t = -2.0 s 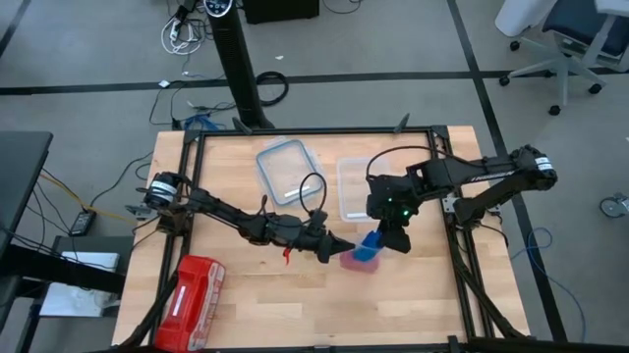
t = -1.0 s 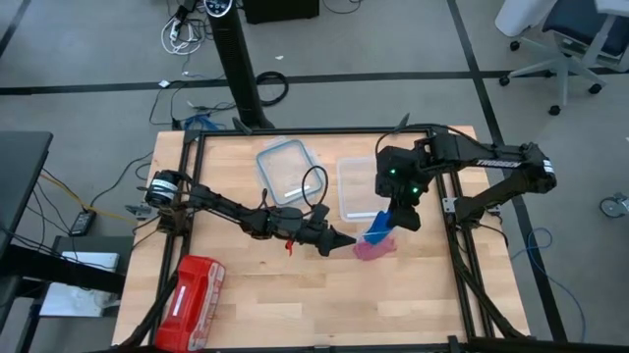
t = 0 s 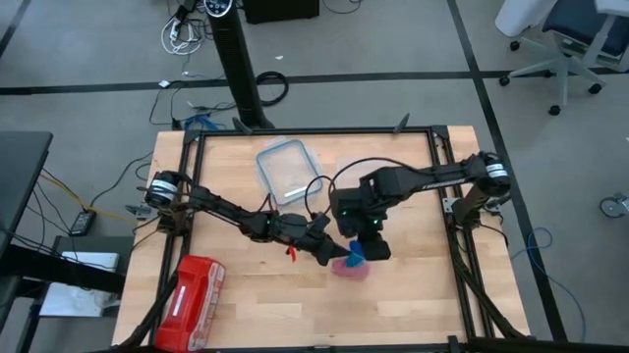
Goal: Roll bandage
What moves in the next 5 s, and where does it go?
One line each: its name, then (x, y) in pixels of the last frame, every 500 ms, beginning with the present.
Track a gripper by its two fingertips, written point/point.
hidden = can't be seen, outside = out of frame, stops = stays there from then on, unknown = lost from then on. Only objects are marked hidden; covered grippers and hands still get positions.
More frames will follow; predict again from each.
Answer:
blue bandage roll: (356, 253) (372, 253) (369, 246) (371, 248) (370, 251) (370, 254) (369, 253) (369, 251) (369, 250) (369, 251) (365, 257)
pink bandage roll: (351, 270) (371, 269) (359, 265) (357, 268) (355, 269) (354, 271) (354, 270) (354, 269) (354, 269) (355, 269) (349, 275)
clear zip bag: (354, 264) (370, 263) (363, 259) (363, 262) (360, 264) (358, 265) (358, 264) (359, 262) (360, 262) (360, 263) (354, 268)
robot's right gripper: (363, 250)/(360, 242) (382, 250)/(379, 242) (376, 242)/(374, 235) (378, 244)/(374, 236) (375, 249)/(372, 242) (376, 253)/(373, 246) (366, 261)/(360, 247) (371, 232)/(370, 218) (378, 233)/(378, 220) (369, 238)/(368, 225) (365, 245)/(363, 232)

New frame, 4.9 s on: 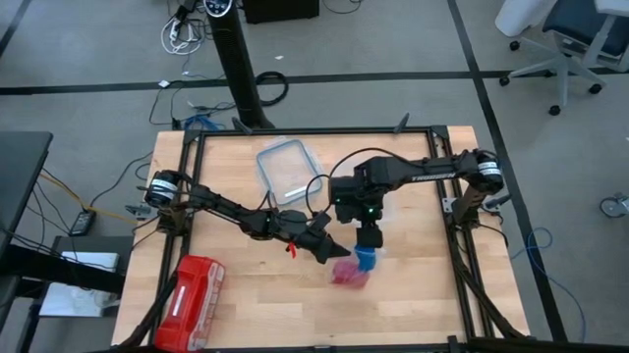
pink bandage roll: (351, 276) (339, 274) (344, 274) (343, 274) (339, 269) (338, 262) (342, 257) (346, 258) (347, 259) (340, 260) (338, 267)
clear zip bag: (356, 268) (349, 269) (353, 267) (351, 267) (349, 264) (348, 259) (352, 255) (355, 254) (356, 254) (350, 257) (347, 262)
robot's right gripper: (366, 242)/(365, 229) (362, 254)/(360, 241) (372, 238)/(372, 225) (372, 241)/(371, 228) (364, 248)/(364, 235) (353, 250)/(353, 237) (354, 244)/(353, 230) (363, 235)/(363, 221) (375, 237)/(373, 223) (365, 240)/(364, 226) (353, 245)/(353, 232)

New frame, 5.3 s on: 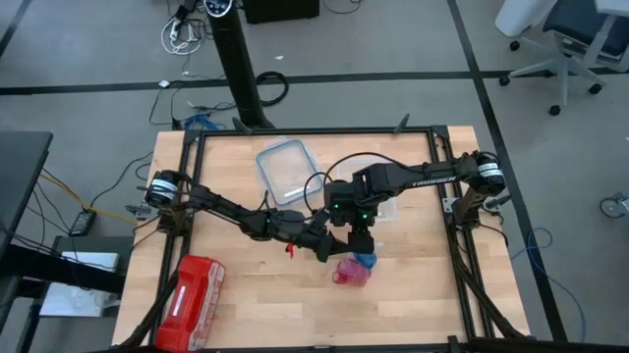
blue bandage roll: (365, 256) (366, 251) (368, 247) (367, 246) (366, 248) (365, 245) (365, 242) (371, 238) (368, 237) (365, 239) (361, 243)
pink bandage roll: (352, 274) (351, 267) (350, 261) (349, 258) (348, 259) (346, 256) (346, 253) (353, 253) (348, 251) (348, 255) (344, 263)
clear zip bag: (356, 267) (356, 261) (357, 255) (356, 253) (355, 254) (354, 251) (354, 248) (360, 247) (356, 245) (354, 249) (350, 256)
robot's right gripper: (353, 247)/(353, 233) (355, 236)/(357, 223) (376, 227)/(377, 214) (376, 234)/(376, 221) (365, 238)/(365, 224) (358, 244)/(359, 231) (356, 236)/(358, 223) (370, 217)/(373, 204) (378, 224)/(380, 211) (367, 230)/(369, 217) (359, 236)/(362, 223)

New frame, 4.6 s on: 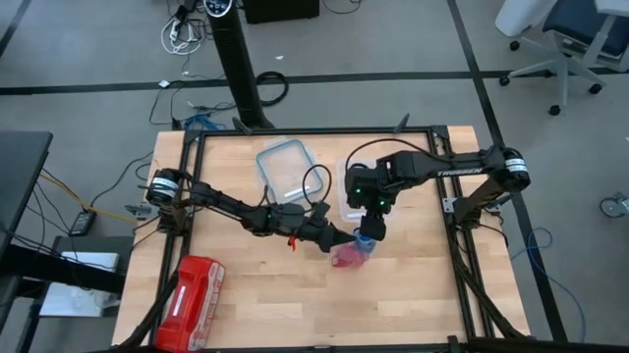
blue bandage roll: (365, 240) (360, 244) (361, 253) (359, 248) (366, 239) (368, 244) (372, 242) (380, 228) (390, 217) (387, 210) (380, 205)
pink bandage roll: (348, 256) (343, 265) (346, 270) (342, 254) (353, 250) (349, 250) (351, 248) (359, 236) (369, 226) (367, 220) (362, 215)
clear zip bag: (354, 250) (349, 258) (352, 263) (350, 250) (359, 245) (361, 246) (362, 244) (370, 231) (381, 219) (379, 213) (374, 207)
robot's left gripper: (355, 236)/(356, 236) (356, 235)/(356, 235) (356, 234)/(356, 234) (357, 228)/(357, 228) (357, 233)/(357, 233) (356, 237)/(356, 238) (358, 234)/(358, 234) (365, 219)/(365, 220) (382, 210)/(382, 210) (370, 200)/(370, 201) (363, 193)/(363, 194)
robot's right gripper: (365, 232)/(367, 219) (359, 236)/(362, 223) (357, 239)/(359, 226) (360, 247)/(362, 234) (367, 234)/(370, 222) (391, 229)/(393, 215) (394, 236)/(397, 223) (404, 241)/(408, 229) (405, 234)/(409, 222) (416, 240)/(419, 229) (403, 218)/(407, 206)

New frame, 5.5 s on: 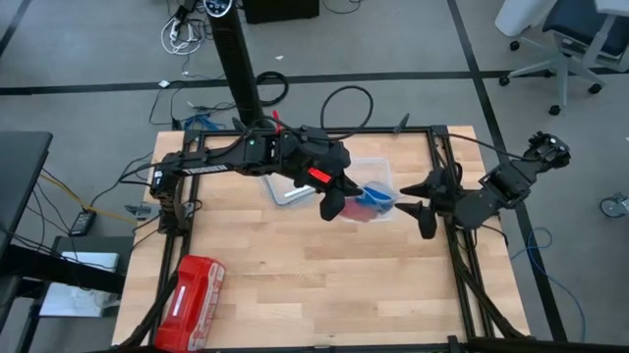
blue bandage roll: (374, 199) (375, 202) (376, 207) (380, 212) (374, 220) (380, 213) (372, 215) (365, 217) (361, 217) (354, 220) (354, 226)
pink bandage roll: (357, 211) (358, 212) (362, 217) (374, 227) (364, 232) (390, 232) (381, 232) (374, 232) stops
clear zip bag: (369, 202) (370, 204) (372, 210) (376, 217) (371, 224) (385, 221) (377, 222) (370, 223) (368, 224) (362, 224) (361, 226)
robot's left gripper: (361, 192)/(361, 193) (360, 197)/(360, 197) (359, 199)/(359, 200) (353, 205)/(353, 206) (347, 210)/(347, 210) (353, 206)/(355, 218) (371, 207)/(372, 220) (375, 207)/(376, 220) (375, 209)/(376, 218) (373, 214)/(373, 215) (368, 218)/(368, 219)
robot's right gripper: (396, 205)/(401, 192) (395, 209)/(398, 196) (396, 211)/(396, 210) (403, 210)/(403, 210) (401, 222)/(401, 222) (400, 223)/(400, 223) (379, 226)/(379, 226) (370, 219)/(370, 219) stops

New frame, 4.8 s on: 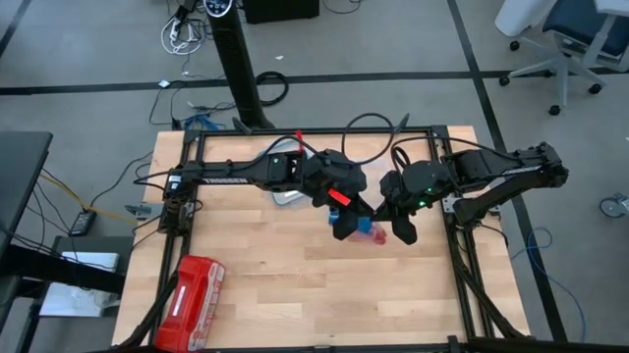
blue bandage roll: (350, 222) (360, 232) (359, 233) (358, 233) (356, 233) (356, 233) (353, 226) (351, 213) (356, 195) (361, 184) (364, 182)
pink bandage roll: (370, 232) (374, 228) (370, 228) (368, 228) (366, 228) (366, 228) (367, 226) (369, 219) (372, 205) (377, 194) (377, 195)
clear zip bag: (359, 224) (365, 228) (363, 228) (362, 229) (360, 229) (360, 229) (359, 224) (359, 214) (364, 199) (369, 188) (371, 187)
robot's left gripper: (372, 215)/(372, 216) (363, 222)/(363, 224) (351, 232)/(351, 233) (342, 240)/(342, 241) (335, 245)/(335, 246) (335, 244)/(335, 246) (351, 214)/(353, 224) (356, 152)/(360, 164) (369, 168)/(371, 175) (385, 179)/(385, 185) (366, 179)/(366, 183)
robot's right gripper: (371, 218)/(371, 218) (372, 219)/(372, 219) (371, 216)/(371, 216) (370, 215)/(370, 215) (370, 215)/(370, 215) (370, 215)/(370, 215) (370, 215)/(370, 215) (372, 209)/(372, 209) (377, 192)/(377, 192) (385, 181)/(385, 181) (382, 182)/(382, 182)

